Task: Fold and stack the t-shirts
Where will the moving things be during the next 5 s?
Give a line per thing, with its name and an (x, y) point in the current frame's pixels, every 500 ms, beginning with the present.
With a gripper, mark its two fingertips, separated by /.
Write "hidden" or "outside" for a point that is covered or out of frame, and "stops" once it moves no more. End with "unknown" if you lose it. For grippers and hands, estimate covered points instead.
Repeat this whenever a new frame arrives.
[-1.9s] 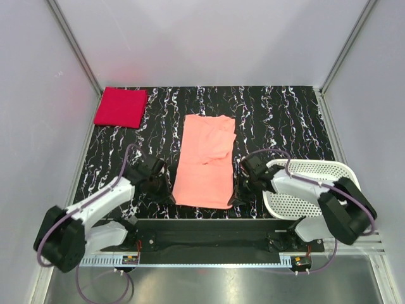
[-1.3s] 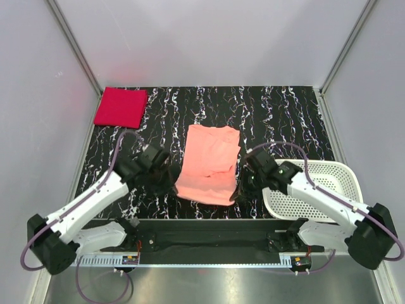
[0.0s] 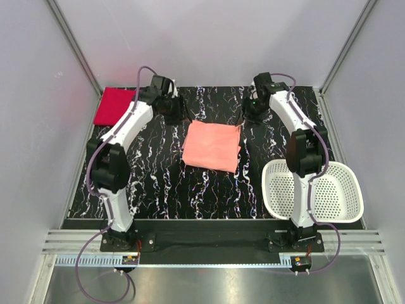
robot's left gripper: (182, 124)/(191, 121) (190, 149)/(192, 148) (183, 158)/(188, 157) (191, 157)/(195, 156) (187, 169)/(191, 168) (196, 132)/(201, 130) (195, 140)/(199, 138) (199, 123)/(203, 120) (194, 125)/(198, 121) (181, 120)/(189, 115) (174, 139)/(183, 135)
robot's right gripper: (236, 126)/(244, 129) (233, 128)/(233, 128) (236, 126)/(236, 126) (227, 137)/(228, 138) (232, 161)/(232, 161) (223, 133)/(223, 133) (233, 136)/(233, 136) (230, 127)/(230, 127) (236, 127)/(236, 127) (233, 127)/(233, 127) (227, 153)/(227, 153)

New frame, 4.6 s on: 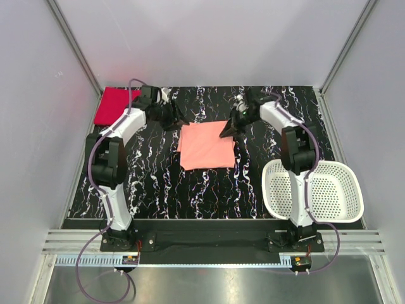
salmon pink t-shirt: (207, 145) (208, 145) (209, 145) (209, 145) (210, 145) (210, 145) (204, 143) (179, 133) (157, 118) (142, 109) (131, 105)
robot's left gripper: (181, 128)/(188, 123) (170, 139)/(180, 134) (170, 140)/(183, 134) (177, 136)/(190, 131) (187, 136)/(198, 131) (192, 133)/(192, 133) (182, 133)/(182, 133) (162, 118)/(162, 118) (141, 94)/(141, 94) (132, 84)/(132, 84) (120, 83)/(120, 83)
robot's right gripper: (221, 137)/(221, 137) (228, 151)/(229, 152) (223, 137)/(227, 139) (226, 145)/(229, 147) (227, 146)/(230, 148) (229, 145)/(233, 146) (233, 153)/(236, 155) (235, 161)/(238, 162) (233, 159)/(236, 160) (231, 159)/(234, 161) (231, 157)/(233, 159)

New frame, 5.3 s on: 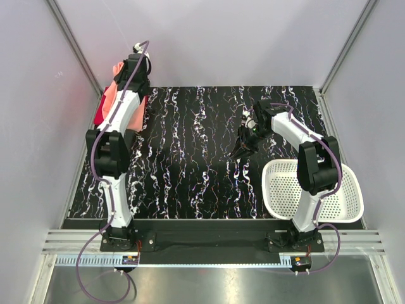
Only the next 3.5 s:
salmon pink t-shirt: (124, 102) (125, 104) (122, 105) (120, 107) stops
robot's left gripper: (115, 79)/(115, 79) (119, 83)/(119, 83) (112, 84)/(112, 84) (108, 85)/(108, 85) (94, 86)/(107, 88) (123, 79)/(138, 80) (176, 140)/(195, 137) (158, 180)/(171, 175)
robot's right gripper: (231, 157)/(233, 159) (231, 158)/(233, 160) (230, 160)/(232, 161) (229, 159)/(231, 160) (229, 158)/(231, 160) (230, 158)/(232, 160) (243, 175)/(246, 176) (249, 179)/(264, 184)

